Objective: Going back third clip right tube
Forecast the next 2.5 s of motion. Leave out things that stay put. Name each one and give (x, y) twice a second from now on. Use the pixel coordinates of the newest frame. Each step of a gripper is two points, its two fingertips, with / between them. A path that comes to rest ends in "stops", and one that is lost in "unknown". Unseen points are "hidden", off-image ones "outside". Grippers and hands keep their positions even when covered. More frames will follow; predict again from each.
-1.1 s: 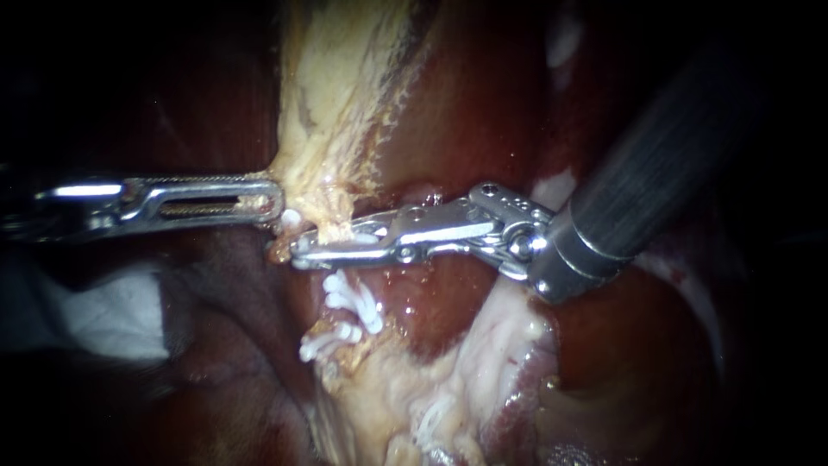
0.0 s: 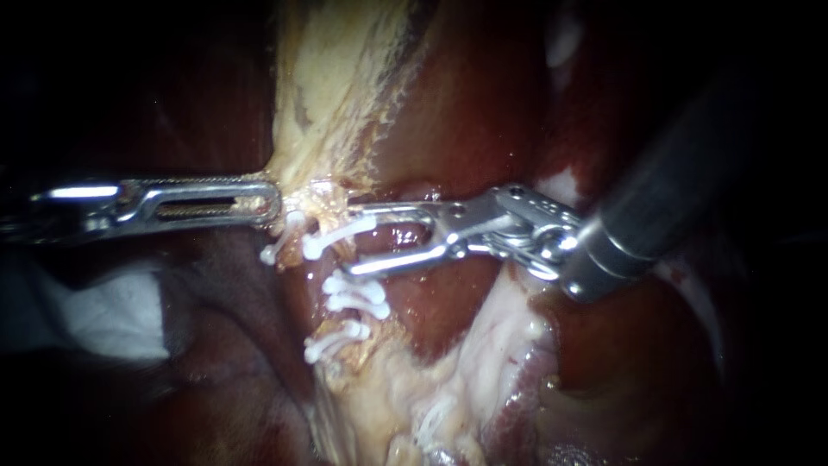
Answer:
white surgical clip: (339, 237) (341, 237) (343, 237) (373, 238) (393, 238) (402, 238)
yellowish gallbladder: (338, 98) (339, 98) (340, 98) (362, 99) (378, 100) (386, 101)
left gripper: (281, 203)/(274, 190) (283, 205)/(277, 192) (285, 207)/(279, 194) (323, 210)/(317, 198) (349, 210)/(342, 199) (361, 208)/(353, 198)
right gripper: (342, 210)/(347, 271) (410, 210)/(416, 281) (478, 210)/(485, 291) (493, 218)/(504, 302) (496, 225)/(508, 310) (498, 229)/(510, 315)

